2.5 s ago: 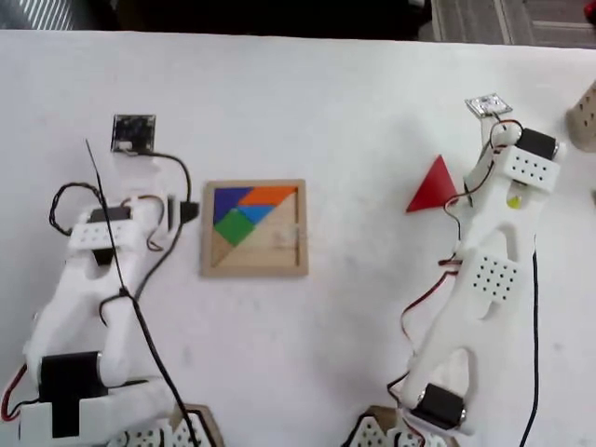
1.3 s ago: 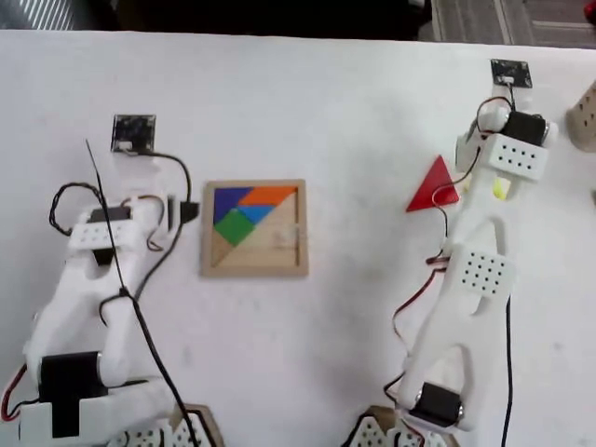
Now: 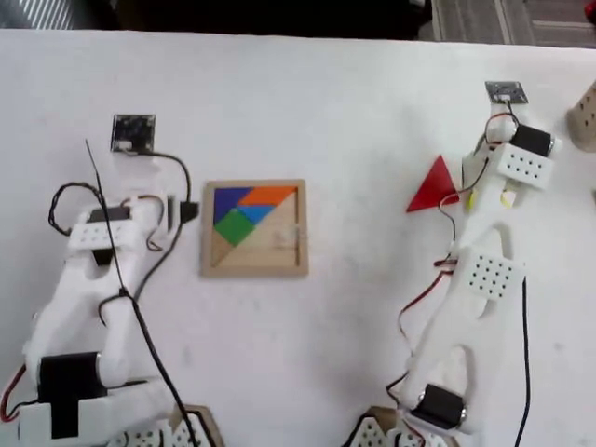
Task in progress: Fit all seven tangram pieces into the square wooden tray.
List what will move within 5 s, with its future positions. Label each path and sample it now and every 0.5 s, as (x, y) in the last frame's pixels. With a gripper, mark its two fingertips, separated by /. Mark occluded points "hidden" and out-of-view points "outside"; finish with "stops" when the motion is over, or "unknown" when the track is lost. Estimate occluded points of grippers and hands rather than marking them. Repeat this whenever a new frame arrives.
yellow triangle: (492, 200) (502, 227) (519, 247) (523, 250) (524, 251) (525, 252) (524, 252) (522, 251) (521, 250) (521, 250) (518, 247)
right gripper: (472, 196)/(491, 196) (484, 212)/(503, 213) (496, 234)/(515, 233) (496, 243)/(524, 234) (494, 248)/(529, 234) (494, 251)/(531, 237) (491, 250)/(529, 237) (488, 248)/(526, 235) (487, 246)/(525, 234) (490, 244)/(526, 233) (494, 249)/(528, 237)

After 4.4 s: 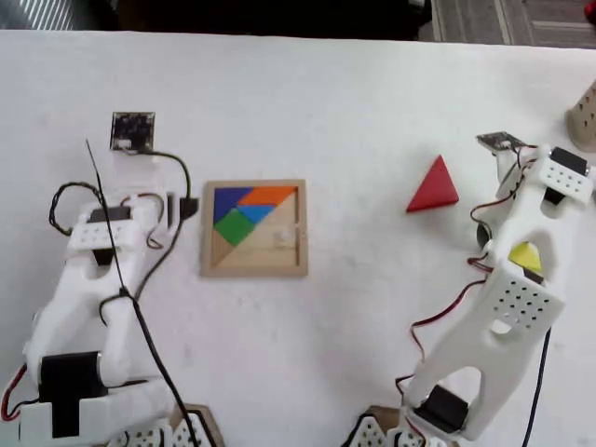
yellow triangle: (521, 250) (519, 247) (516, 244) (513, 239) (511, 237) (511, 240) (513, 243) (514, 244) (513, 244) (512, 243) (508, 239)
right gripper: (489, 243)/(526, 233) (494, 248)/(528, 236) (498, 253)/(529, 239) (503, 251)/(534, 237) (506, 246)/(535, 234) (499, 240)/(524, 232) (494, 243)/(517, 240) (488, 243)/(512, 243) (482, 236)/(507, 239) (479, 232)/(505, 237) (481, 228)/(508, 232)

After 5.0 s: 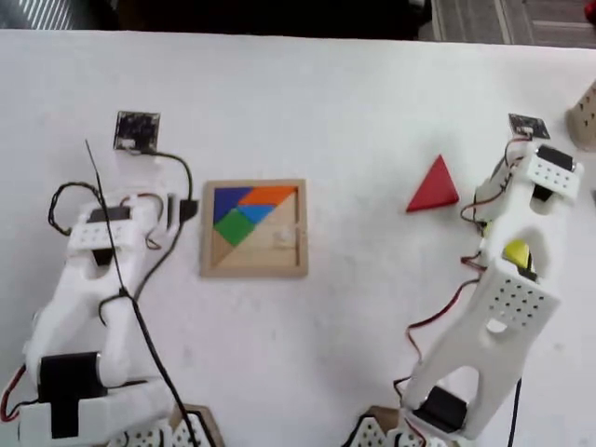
right gripper: (481, 228)/(508, 232) (480, 237)/(518, 232) (481, 237)/(519, 232) (484, 237)/(521, 232) (484, 239)/(523, 232) (484, 241)/(524, 232) (486, 243)/(526, 234) (488, 250)/(531, 243) (486, 252)/(532, 248) (482, 248)/(530, 248) (478, 245)/(528, 248)

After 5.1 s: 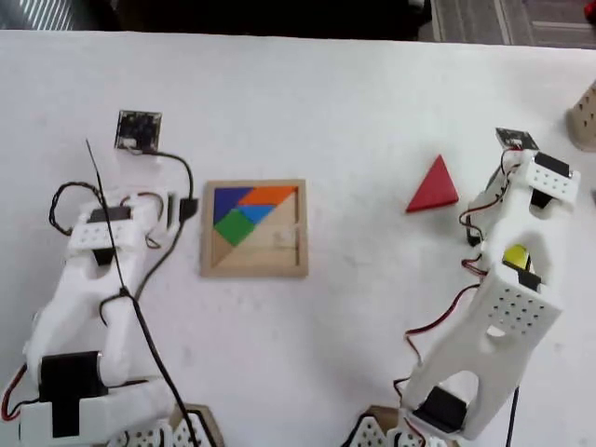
yellow triangle: (511, 246) (511, 245) (511, 244) (513, 245) (517, 248) (530, 256) (521, 250) (493, 234) (415, 217) (330, 218) (318, 228)
right gripper: (478, 244)/(527, 248) (480, 242)/(527, 245) (482, 240)/(528, 243) (485, 240)/(530, 243) (490, 241)/(535, 246) (502, 244)/(547, 250) (490, 237)/(536, 243) (460, 225)/(508, 228) (381, 213)/(429, 208) (291, 221)/(336, 204) (266, 224)/(310, 204)

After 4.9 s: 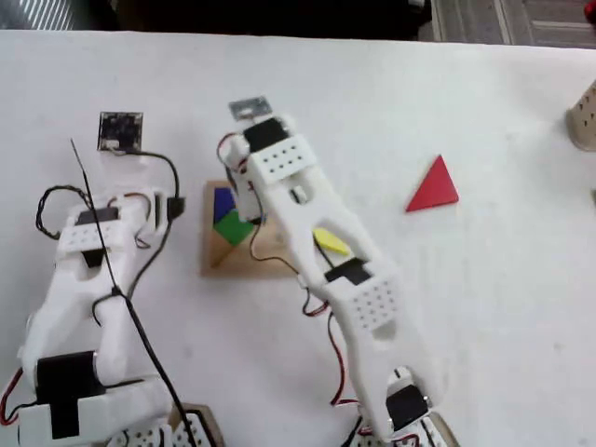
yellow triangle: (319, 228) (318, 227) (317, 226) (315, 225) (308, 231) (310, 228) (298, 227) (286, 227) (281, 226) stops
left gripper: (141, 224)/(128, 224) (149, 225)/(136, 225) (158, 226)/(145, 226) (166, 224)/(153, 224) (172, 229)/(159, 228) (172, 229)/(159, 228) (179, 229)/(166, 227) (185, 228)/(172, 227) (191, 231)/(178, 229) (220, 248)/(208, 243) (284, 264)/(274, 257)
right gripper: (260, 223)/(305, 203) (291, 224)/(328, 209) (323, 225)/(350, 216) (339, 231)/(359, 225) (319, 239)/(338, 232) (338, 227)/(358, 222) (334, 221)/(354, 215) (330, 215)/(350, 209) (350, 233)/(369, 228) (400, 264)/(419, 263) (426, 294)/(445, 296)

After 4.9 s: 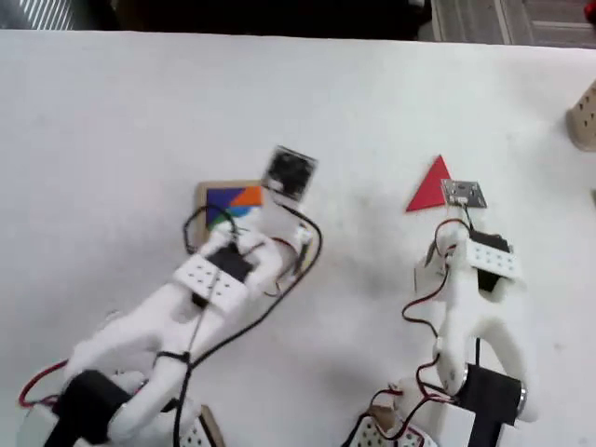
left gripper: (282, 262)/(272, 255) (290, 273)/(280, 264) (278, 272)/(268, 265) (267, 272)/(256, 265) (264, 264)/(253, 257) (275, 257)/(264, 251) (255, 244)/(244, 239) (221, 227)/(208, 225) (190, 214)/(177, 214) (178, 209)/(165, 210) (178, 209)/(165, 210)
right gripper: (426, 293)/(444, 295) (429, 298)/(448, 300) (429, 299)/(448, 301) (429, 299)/(447, 301) (428, 300)/(447, 302) (428, 300)/(447, 302) (428, 300)/(447, 302) (436, 282)/(455, 284) (448, 252)/(467, 256) (451, 213)/(470, 217) (448, 188)/(468, 191)

